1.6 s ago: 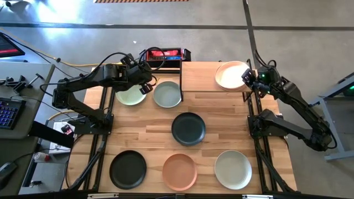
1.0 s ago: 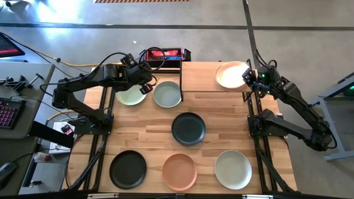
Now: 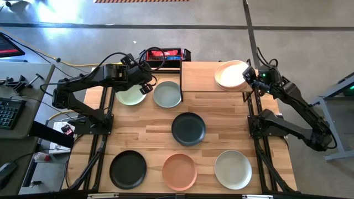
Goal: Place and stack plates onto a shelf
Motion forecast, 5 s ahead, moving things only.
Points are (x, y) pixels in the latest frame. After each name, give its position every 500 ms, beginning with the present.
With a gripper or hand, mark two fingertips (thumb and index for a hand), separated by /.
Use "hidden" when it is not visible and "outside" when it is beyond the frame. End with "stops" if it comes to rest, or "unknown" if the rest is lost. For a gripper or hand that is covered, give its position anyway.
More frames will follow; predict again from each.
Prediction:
robot's left gripper: (143, 67)/(146, 72) (143, 67)/(146, 72) (143, 67)/(146, 72) (143, 67)/(146, 72) (143, 67)/(146, 72) (143, 67)/(146, 72) (143, 67)/(146, 72) (145, 67)/(147, 72) (151, 66)/(154, 70) (152, 68)/(156, 72) (155, 85)/(157, 89)
robot's right gripper: (244, 77)/(245, 79) (244, 78)/(245, 79) (242, 77)/(245, 82) (243, 82)/(246, 86) (238, 85)/(243, 88) (233, 85)/(238, 87) (230, 85)/(234, 87) (223, 92)/(228, 93) (223, 91)/(228, 91) (223, 90)/(228, 91) (216, 96)/(219, 96)

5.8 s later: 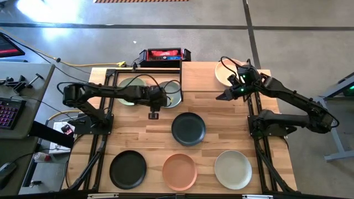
grey-green plate: (168, 95) (168, 95) (168, 95) (167, 93) (167, 92) (165, 89) (155, 78) (152, 69) (167, 67) (177, 70) (180, 73)
hand on the left: outside outside outside outside outside outside outside outside (20, 8)/(22, 13) (31, 36)/(32, 42) (49, 83)/(49, 90)
robot's left gripper: (161, 102)/(161, 106) (163, 102)/(163, 106) (163, 106)/(163, 109) (163, 107)/(162, 110) (162, 108)/(162, 108) (163, 104)/(163, 104) (152, 96)/(152, 96) (147, 87)/(147, 87) (161, 80)/(161, 80) (168, 85)/(168, 85) (172, 88)/(172, 88)
robot's right gripper: (216, 98)/(219, 97) (216, 97)/(219, 96) (216, 97)/(219, 97) (216, 97)/(219, 96) (216, 97)/(219, 97) (217, 98)/(220, 97) (216, 97)/(219, 96) (211, 78)/(210, 75) (215, 61)/(217, 55) (208, 61)/(213, 56) (196, 69)/(201, 64)

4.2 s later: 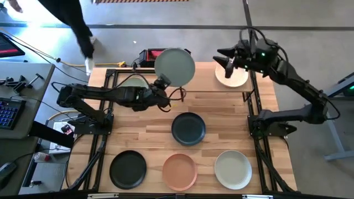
grey-green plate: (175, 67) (178, 71) (181, 74) (182, 75) (183, 74) (185, 73) (197, 69) (221, 66) (233, 68) stops
hand on the left: (20, 8)/(22, 13) (38, 55)/(39, 61) (57, 102)/(56, 110) (62, 117)/(62, 124) (64, 124)/(66, 130) (63, 126)/(65, 132) (63, 126)/(65, 131) (63, 125)/(63, 131) (62, 125)/(63, 131) (55, 118)/(53, 124) outside
robot's left gripper: (165, 81)/(165, 81) (170, 87)/(170, 87) (172, 88)/(172, 88) (173, 88)/(173, 88) (174, 87)/(174, 87) (174, 85)/(173, 87) (171, 81)/(171, 85) (168, 78)/(169, 82) (168, 77)/(169, 82) (169, 79)/(170, 83) (170, 80)/(171, 85)
robot's right gripper: (214, 57)/(217, 51) (203, 64)/(209, 59) (195, 70)/(201, 64) (198, 68)/(200, 66) (199, 67)/(199, 67) (199, 67)/(199, 67) (214, 61)/(214, 61) (238, 57)/(238, 57) (251, 70)/(251, 70) (250, 77)/(250, 77) (247, 79)/(247, 79)

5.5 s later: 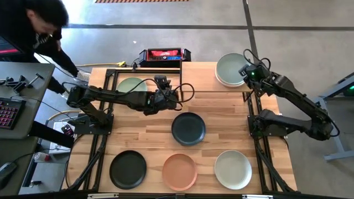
grey-green plate: (233, 69) (232, 70) (231, 70) (231, 71) (230, 71) (229, 71) (229, 71) stops
hand on the left: outside (39, 59)/(35, 63) (40, 53)/(45, 61) (44, 60)/(45, 64) (63, 51)/(60, 55) outside outside outside outside outside outside
hand on the right: (58, 46)/(59, 50) (55, 39)/(58, 41) (72, 26)/(77, 29) (65, 17)/(70, 18) outside outside outside outside outside outside outside
robot's left gripper: (171, 81)/(171, 85) (170, 80)/(171, 84) (170, 80)/(171, 84) (170, 80)/(171, 84) (170, 80)/(172, 84) (173, 84)/(174, 89) (178, 81)/(181, 86) stops

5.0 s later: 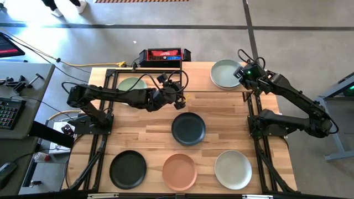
robot's left gripper: (181, 82)/(183, 86) (181, 82)/(183, 86) (181, 82)/(183, 86) (181, 82)/(183, 86) (183, 88)/(186, 93) (179, 108)/(180, 113) (176, 120)/(178, 124) (169, 139)/(171, 143) (162, 150)/(164, 154) (163, 153)/(166, 156) (166, 159)/(169, 162)
robot's right gripper: (240, 80)/(240, 81) (240, 78)/(243, 81) (228, 86)/(230, 87) (222, 102)/(223, 101) (220, 106)/(221, 105) (219, 104)/(220, 103) (218, 106)/(219, 106) (210, 128)/(211, 127) (207, 141)/(209, 140) (207, 144)/(209, 142) (208, 145)/(209, 143)

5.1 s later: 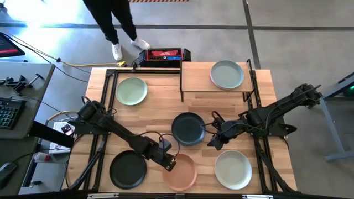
terracotta plate: (180, 172) (180, 172) (180, 172) (180, 172) (179, 172) (177, 169) (172, 160) (173, 146) (178, 130) (185, 123) (189, 122)
hand on the left: outside outside outside outside outside outside outside outside outside (69, 11)/(72, 20) (77, 13)/(81, 22)
robot's left gripper: (166, 159)/(169, 162) (166, 159)/(169, 162) (165, 160)/(168, 163) (167, 159)/(168, 160) (167, 159)/(167, 160) (167, 160)/(167, 160) (161, 151)/(161, 151) (160, 128)/(160, 128) (166, 115)/(166, 115) (173, 108)/(173, 108) (178, 108)/(178, 108)
robot's right gripper: (208, 145)/(209, 143) (208, 145)/(209, 143) (208, 145)/(209, 143) (208, 145)/(209, 143) (208, 145)/(209, 143) (208, 145)/(209, 143) (202, 137)/(204, 133) (197, 130)/(198, 125) (197, 119)/(200, 114) (198, 115)/(200, 111) (199, 114)/(201, 112)

